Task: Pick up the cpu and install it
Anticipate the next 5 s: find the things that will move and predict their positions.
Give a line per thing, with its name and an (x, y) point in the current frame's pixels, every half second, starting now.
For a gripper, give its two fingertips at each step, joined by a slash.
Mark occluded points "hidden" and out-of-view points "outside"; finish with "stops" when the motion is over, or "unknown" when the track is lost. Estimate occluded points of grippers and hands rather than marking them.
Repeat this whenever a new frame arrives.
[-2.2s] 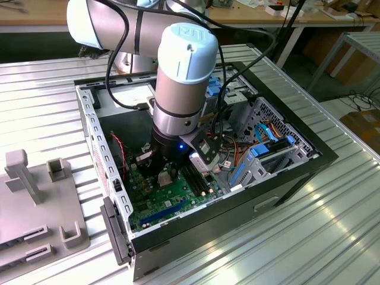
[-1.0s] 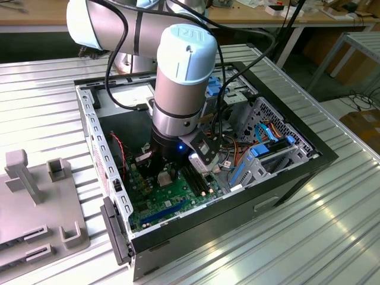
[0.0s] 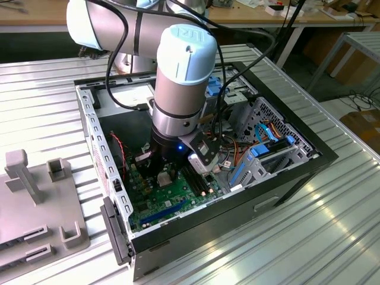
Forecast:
gripper: (172, 177)/(154, 183) (172, 177)/(154, 183) (173, 177)/(154, 182) (173, 175)/(154, 180) (173, 173)/(154, 179) (163, 174)/(163, 174) (163, 174)/(163, 174) (166, 173)/(166, 173) (172, 171)/(172, 171) stops

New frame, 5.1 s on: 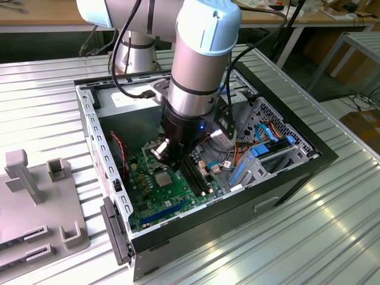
gripper: (174, 169)/(174, 169) (174, 169)/(174, 169) (177, 168)/(177, 168) (179, 167)/(179, 167) (179, 166)/(179, 167) (180, 166)/(180, 166) (180, 165)/(180, 165) (181, 163)/(181, 163) (181, 161)/(181, 161) stops

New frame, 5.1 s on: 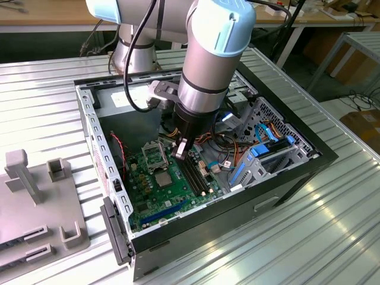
gripper: (180, 160)/(180, 160) (180, 159)/(180, 160) (180, 159)/(180, 159) (180, 158)/(180, 158) (179, 157)/(179, 157) (178, 153)/(178, 154) (177, 149)/(177, 149) (175, 146)/(175, 146) (174, 145)/(174, 145) stops

